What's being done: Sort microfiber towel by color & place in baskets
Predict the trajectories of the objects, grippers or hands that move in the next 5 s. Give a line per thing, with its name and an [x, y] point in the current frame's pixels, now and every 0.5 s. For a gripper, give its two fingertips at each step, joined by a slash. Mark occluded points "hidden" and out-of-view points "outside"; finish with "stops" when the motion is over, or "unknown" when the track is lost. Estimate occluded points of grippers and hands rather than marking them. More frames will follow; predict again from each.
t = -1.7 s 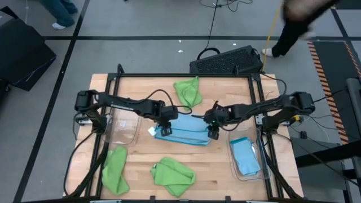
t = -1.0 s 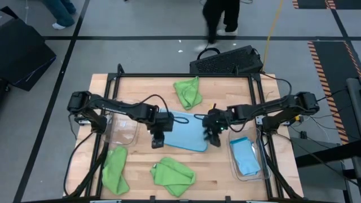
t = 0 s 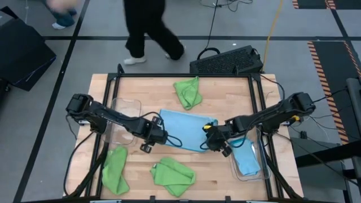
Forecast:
blue microfiber towel: [184, 130] [184, 130] [184, 130] [184, 130] [184, 130] [186, 127] [187, 121] [188, 114] [194, 119] [198, 133] [196, 150]
robot's left gripper: [158, 133]/[156, 138] [155, 132]/[153, 138] [154, 137]/[151, 143] [153, 141]/[153, 142] [156, 138]/[156, 138] [164, 116]/[164, 116] [159, 98]/[159, 98] [160, 86]/[160, 86] [160, 102]/[160, 102] [155, 124]/[155, 124] [156, 141]/[156, 141]
robot's right gripper: [210, 148]/[206, 143] [205, 147]/[205, 147] [202, 143]/[202, 143] [201, 143]/[201, 143] [200, 141]/[200, 141] [210, 110]/[210, 110] [212, 98]/[212, 98] [216, 104]/[216, 104] [231, 110]/[231, 110] [247, 122]/[247, 122] [234, 151]/[234, 151]

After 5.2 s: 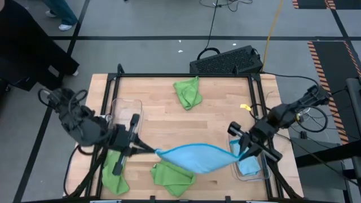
blue microfiber towel: [198, 157] [192, 160] [183, 143] [187, 136] [188, 131] [186, 129] [187, 127] [187, 132] [186, 130] [186, 132] [187, 136]
robot's left gripper: [156, 152]/[156, 152] [153, 143]/[153, 143] [155, 129]/[155, 129] [159, 118]/[159, 118] [158, 108]/[158, 108] [159, 109]/[159, 109] [162, 106]/[162, 106] [164, 116]/[164, 116] [159, 101]/[159, 101] [163, 111]/[163, 111] [160, 121]/[160, 121]
robot's right gripper: [240, 158]/[240, 158] [229, 150]/[229, 150] [212, 136]/[212, 136] [214, 123]/[214, 123] [212, 111]/[212, 111] [212, 109]/[212, 109] [215, 102]/[215, 102] [213, 117]/[213, 117] [213, 117]/[213, 117] [213, 125]/[213, 125] [214, 129]/[214, 129]

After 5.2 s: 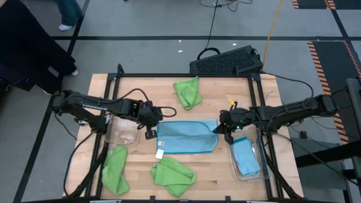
blue microfiber towel: [187, 136] [187, 136] [187, 136] [187, 137] [187, 137] [187, 137] [187, 140] [187, 144] [187, 148] [188, 142] [190, 134]
robot's left gripper: [158, 122]/[158, 122] [157, 131]/[157, 131] [159, 137]/[160, 140] [165, 119]/[167, 123] [171, 118]/[173, 121] [183, 120]/[185, 123] [183, 121]/[185, 124] [182, 120]/[184, 124] [183, 128]/[184, 131] [182, 135]/[182, 137] [185, 123]/[185, 123]
robot's right gripper: [213, 132]/[213, 132] [213, 140]/[213, 140] [216, 149]/[215, 144] [212, 135]/[212, 129] [202, 131]/[203, 126] [190, 130]/[191, 125] [189, 127]/[189, 127] [189, 141]/[189, 141] [193, 138]/[193, 138] [195, 132]/[195, 132] [193, 125]/[193, 125]

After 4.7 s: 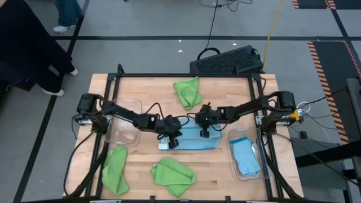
robot's left gripper: [182, 134]/[182, 134] [184, 124]/[184, 124] [183, 125]/[183, 125] [182, 121]/[182, 121] [182, 121]/[182, 122] [182, 121]/[182, 122] [187, 119]/[187, 119] [189, 132]/[189, 132] [159, 140]/[159, 140] [183, 122]/[183, 123] [173, 128]/[173, 129]
robot's right gripper: [196, 123]/[196, 123] [190, 125]/[190, 125] [190, 132]/[190, 132] [191, 147]/[191, 147] [206, 139]/[206, 139] [210, 142]/[210, 142] [210, 136]/[210, 136] [208, 131]/[208, 131] stops

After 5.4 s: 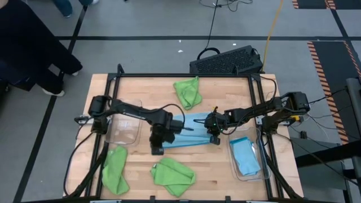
robot's left gripper: [154, 152]/[154, 152] [168, 130]/[168, 131] [158, 138]/[158, 138] [150, 161]/[150, 161] [177, 132]/[177, 132] [189, 129]/[189, 129] [190, 128]/[190, 128] [190, 126]/[190, 126] [190, 128]/[190, 128] [191, 128]/[191, 128] [188, 131]/[188, 132]
robot's right gripper: [209, 132]/[209, 132] [209, 132]/[209, 132] [209, 132]/[209, 132] [209, 132]/[209, 132] [209, 130]/[209, 130] [194, 129]/[194, 129] [191, 141]/[191, 141] [195, 148]/[195, 148] [196, 143]/[196, 143] [192, 147]/[192, 147] [191, 151]/[191, 151]

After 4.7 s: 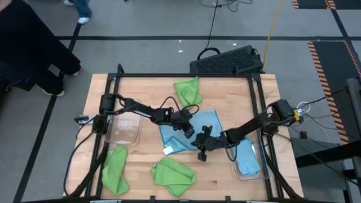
blue microfiber towel: [191, 132] [187, 138] [190, 136] [193, 125] [192, 126] [191, 127] [193, 132] [197, 136] stops
robot's left gripper: [191, 129]/[191, 129] [187, 139]/[187, 139] [183, 148]/[183, 148] [192, 133]/[192, 133] [181, 135]/[181, 135] [159, 165]/[159, 165] [171, 132]/[171, 132] [177, 117]/[179, 120] [181, 114]/[182, 117] [173, 118]/[174, 120] [170, 123]/[170, 123]
robot's right gripper: [191, 143]/[191, 143] [191, 149]/[191, 149] [193, 127]/[193, 127] [202, 116]/[202, 116] [203, 117]/[203, 117] [203, 118]/[203, 118] [201, 122]/[201, 122] [210, 123]/[211, 117] [215, 128]/[215, 123] [216, 126]/[217, 118] [216, 127]/[217, 118]

